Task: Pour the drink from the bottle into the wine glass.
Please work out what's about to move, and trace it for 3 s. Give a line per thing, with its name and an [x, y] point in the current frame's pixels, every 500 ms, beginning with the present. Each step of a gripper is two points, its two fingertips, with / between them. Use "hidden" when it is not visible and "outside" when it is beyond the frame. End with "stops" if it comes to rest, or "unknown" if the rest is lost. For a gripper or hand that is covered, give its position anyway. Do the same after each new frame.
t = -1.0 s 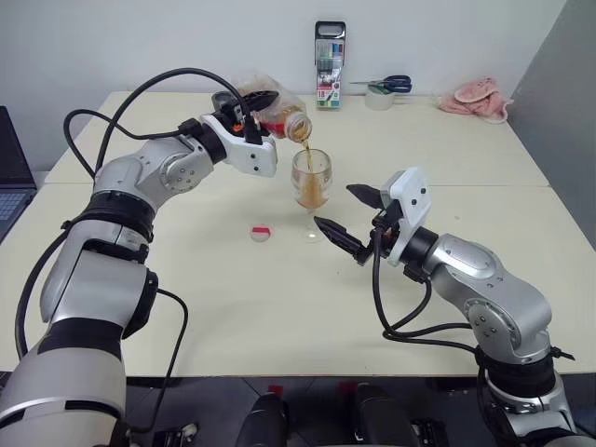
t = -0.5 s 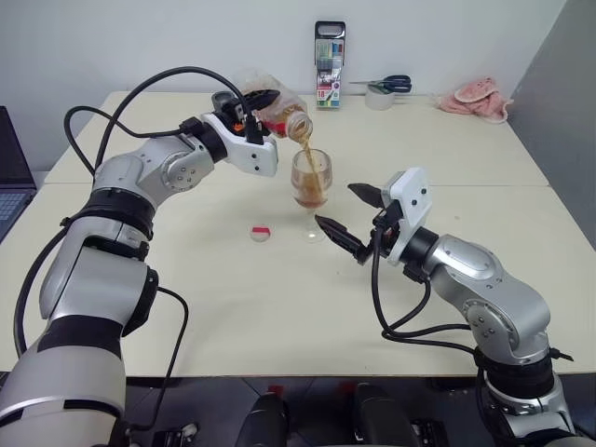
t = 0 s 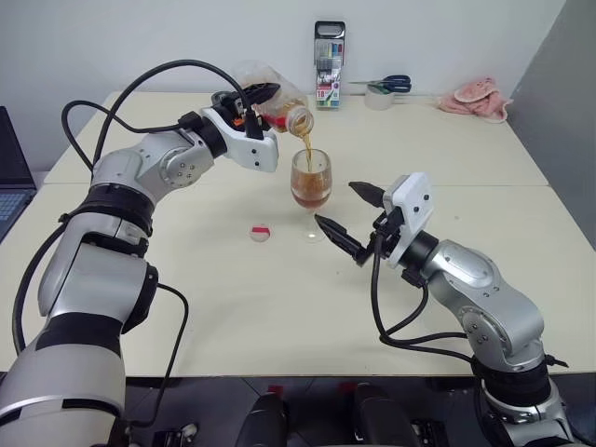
clear plastic bottle with red stripe: [272, 97] [273, 94] [272, 96] [250, 104] [196, 159] [168, 195] [167, 195]
left gripper: [280, 86]/[269, 123] [280, 83]/[270, 120] [278, 82]/[267, 117] [243, 91]/[257, 117] [176, 155]/[208, 162] [143, 195]/[180, 196] [135, 213]/[182, 215]
right gripper: [315, 215]/[348, 183] [312, 218]/[345, 186] [309, 219]/[343, 186] [301, 225]/[332, 187] [292, 239]/[318, 196] [286, 249]/[308, 202] [299, 258]/[322, 217]

